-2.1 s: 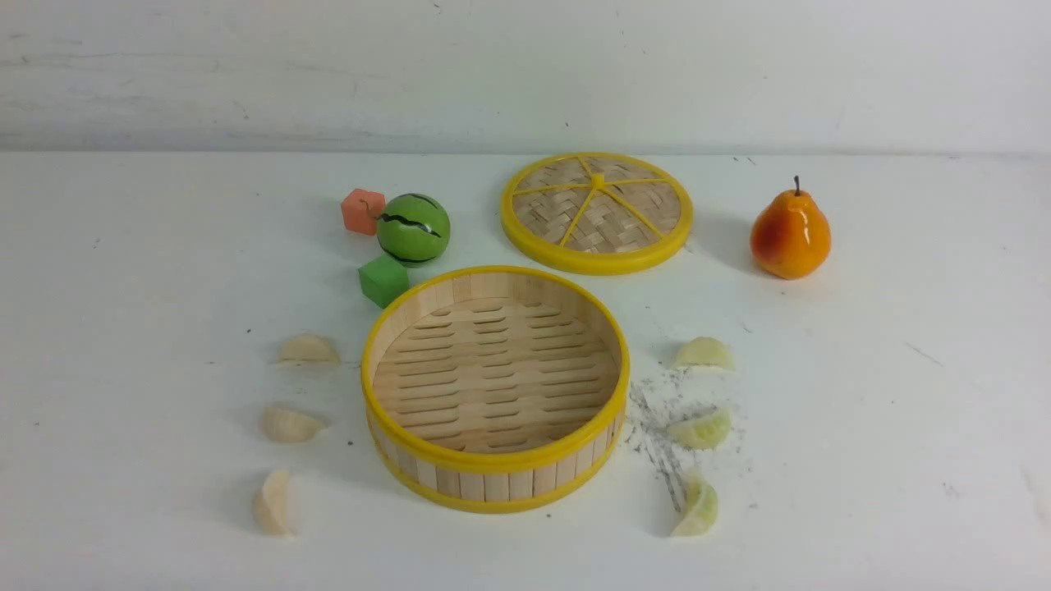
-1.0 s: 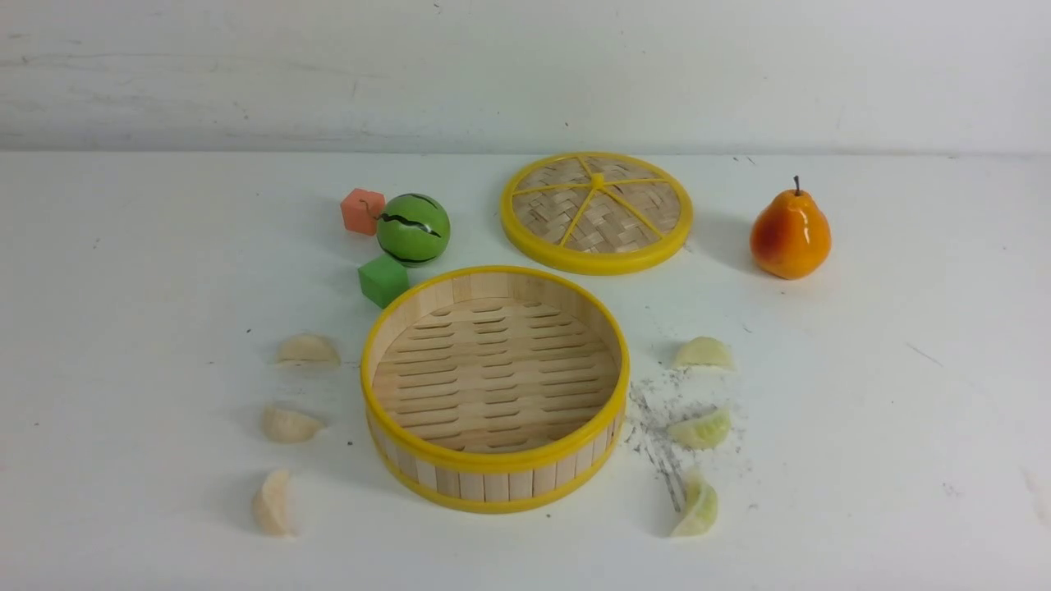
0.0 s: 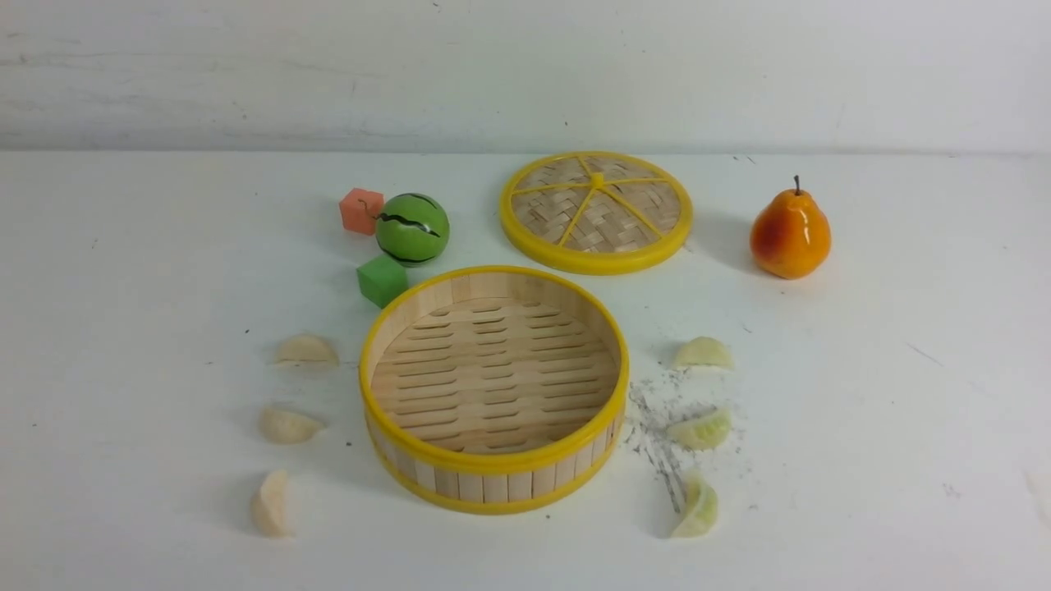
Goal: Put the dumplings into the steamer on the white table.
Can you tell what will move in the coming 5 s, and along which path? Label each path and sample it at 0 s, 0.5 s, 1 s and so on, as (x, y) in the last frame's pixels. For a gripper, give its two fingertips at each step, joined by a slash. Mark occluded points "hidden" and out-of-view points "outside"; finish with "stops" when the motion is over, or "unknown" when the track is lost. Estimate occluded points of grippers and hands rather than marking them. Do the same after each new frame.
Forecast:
white dumpling: (273, 504) (273, 504) (273, 504) (273, 504) (266, 507) (258, 510) (316, 460) (399, 391) (454, 344) stops
robot's left gripper: outside outside (103, 357)/(103, 357) (247, 504)/(247, 504) (231, 473)/(252, 470) (255, 513)/(286, 509) (344, 293)/(372, 287) (447, 332)/(471, 329) (429, 322)/(478, 317) (180, 278)/(230, 275) (256, 318)/(296, 287)

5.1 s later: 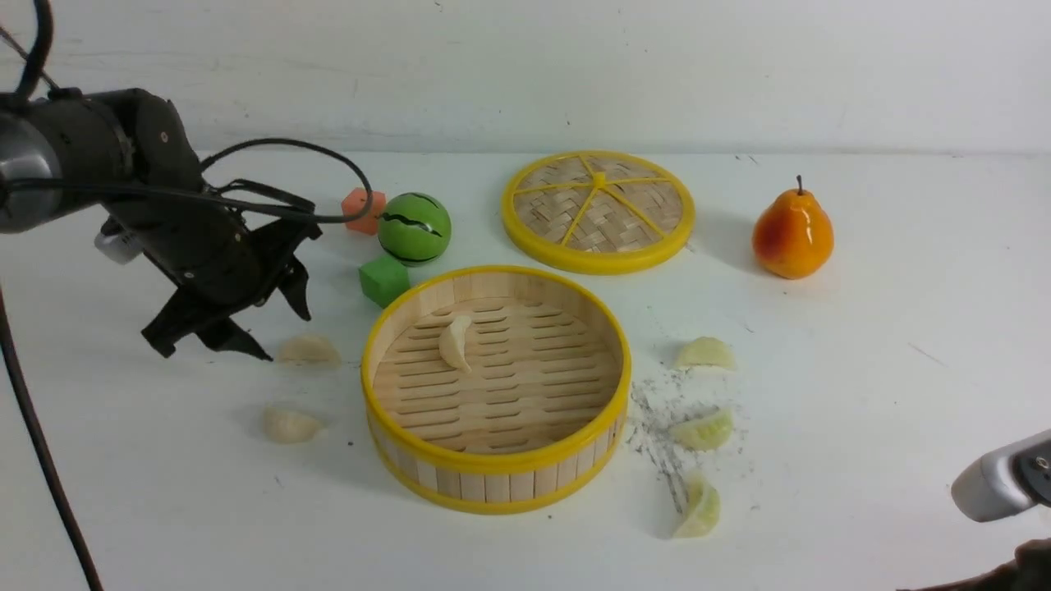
white dumpling: (307, 350) (305, 349) (298, 348) (288, 348) (286, 347) (276, 345) (502, 269) (506, 315) (508, 342) stops
robot's left gripper: (266, 344)/(306, 311) (278, 368)/(314, 334) (284, 353)/(305, 337) (275, 342)/(275, 342) (261, 326)/(294, 318) (269, 349)/(295, 343) (492, 265)/(520, 258) (507, 329)/(533, 323) (497, 338)/(541, 327) (300, 170)/(357, 171) (214, 419)/(251, 389)

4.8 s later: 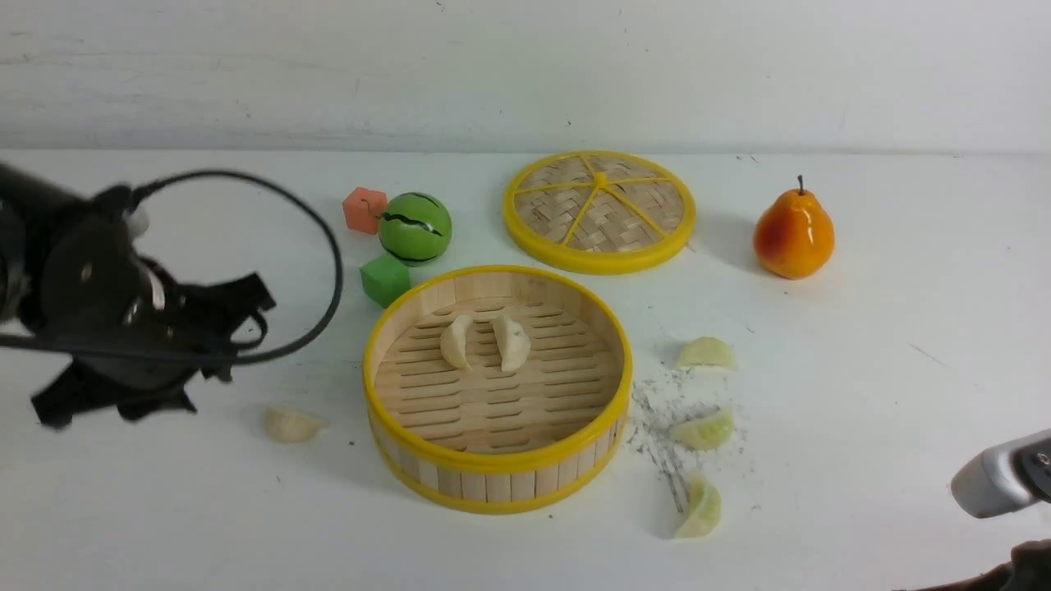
white dumpling: (291, 425) (283, 425) (276, 425) (273, 423) (274, 419) (275, 419) (311, 344) (458, 288) (546, 334) stops
robot's left gripper: (192, 368)/(231, 349) (242, 421)/(293, 381) (276, 439)/(302, 427) (255, 408)/(294, 399) (263, 410)/(295, 407) (263, 409)/(300, 405) (271, 406)/(295, 403) (518, 284)/(542, 280) (542, 339)/(564, 335) (537, 325)/(581, 318) (501, 76)/(514, 76)

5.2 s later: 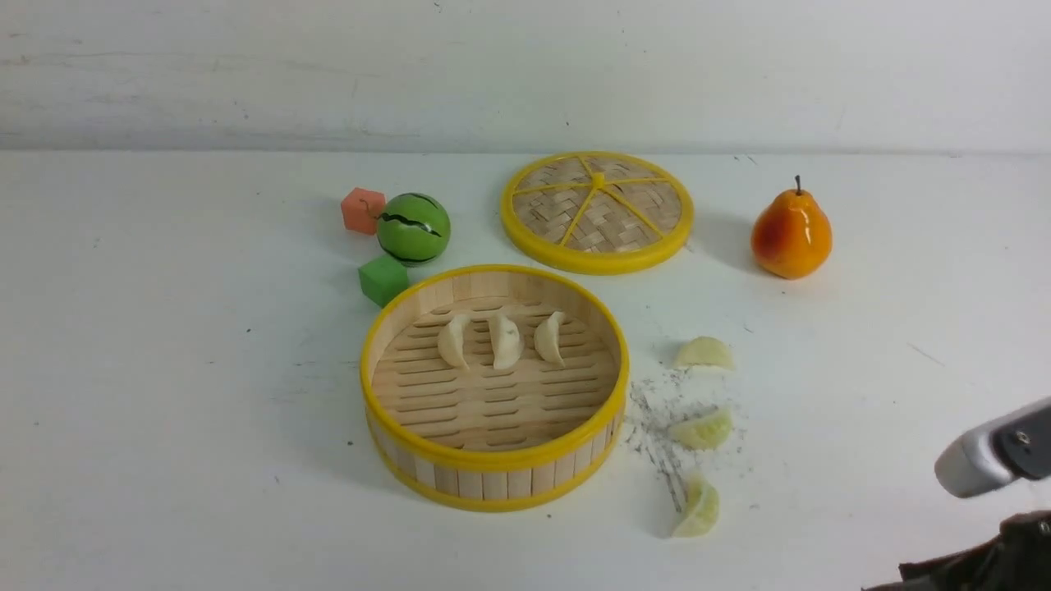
pale green dumpling: (703, 353) (703, 355) (704, 356) (703, 359) (700, 359) (696, 358) (677, 328) (545, 358) (479, 405) (471, 403) (470, 402)
robot's left gripper: outside outside outside (16, 539)/(20, 540) (2, 536)/(7, 536) (0, 535)/(6, 536) outside/(6, 536) (0, 535)/(6, 536) outside outside outside
robot's right gripper: outside (776, 414)/(825, 383) (707, 338)/(742, 302) (695, 383)/(722, 357) (706, 374)/(726, 352) (678, 378)/(703, 341) (702, 354)/(722, 338) (494, 360)/(522, 350) (458, 402)/(490, 394) (455, 398)/(507, 383) (700, 373)/(756, 370)

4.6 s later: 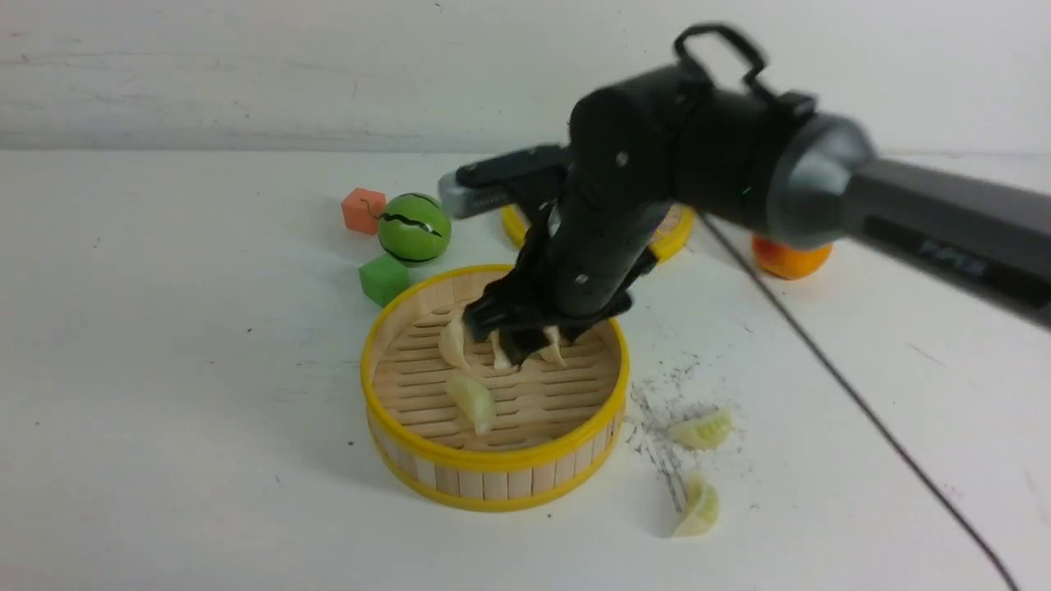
pale green dumpling: (701, 430) (701, 430) (704, 435) (735, 365) (517, 317) (527, 384) (525, 398) stops
pale green dumpling: (696, 507) (696, 507) (696, 507) (696, 507) (696, 507) (696, 507) (696, 507) (696, 507) (698, 517) (719, 475) (637, 394)
robot's right gripper: (495, 361)/(547, 340) (700, 387)/(754, 394) (688, 420)/(724, 433) (719, 424)/(745, 420) (499, 286)/(523, 276) (502, 387)/(521, 374) (509, 376)/(557, 356) (694, 420)/(750, 414) (671, 496)/(709, 494) (687, 485)/(711, 479) (614, 319)/(637, 310)

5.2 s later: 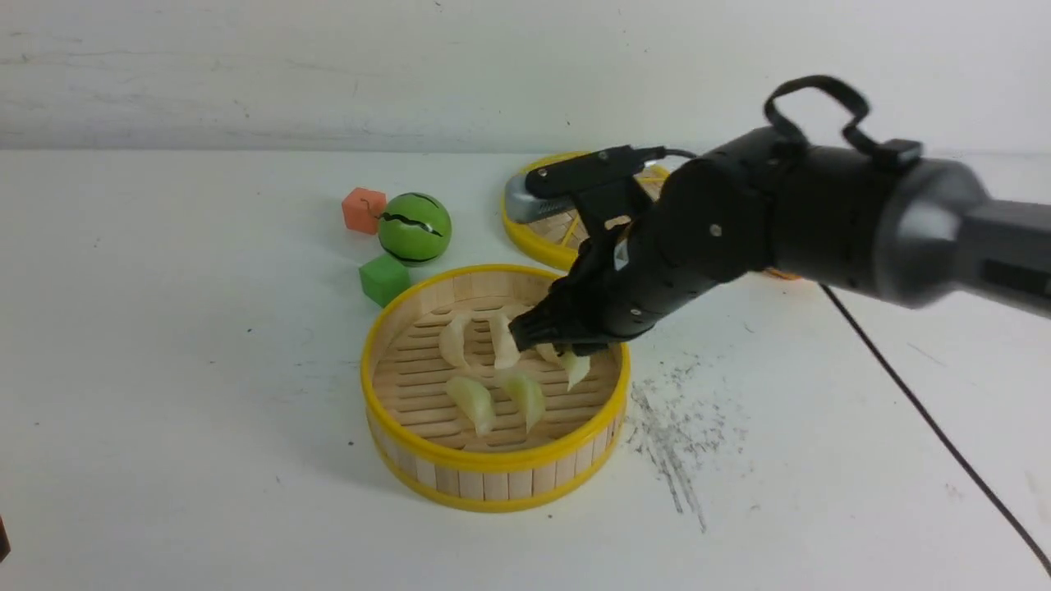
pale green dumpling: (573, 361) (564, 397) stops
robot's right gripper: (553, 333)/(573, 325) (541, 391)/(565, 380) (621, 204)/(651, 189) (909, 254)/(909, 254) (951, 536)/(952, 535) outside outside outside stops

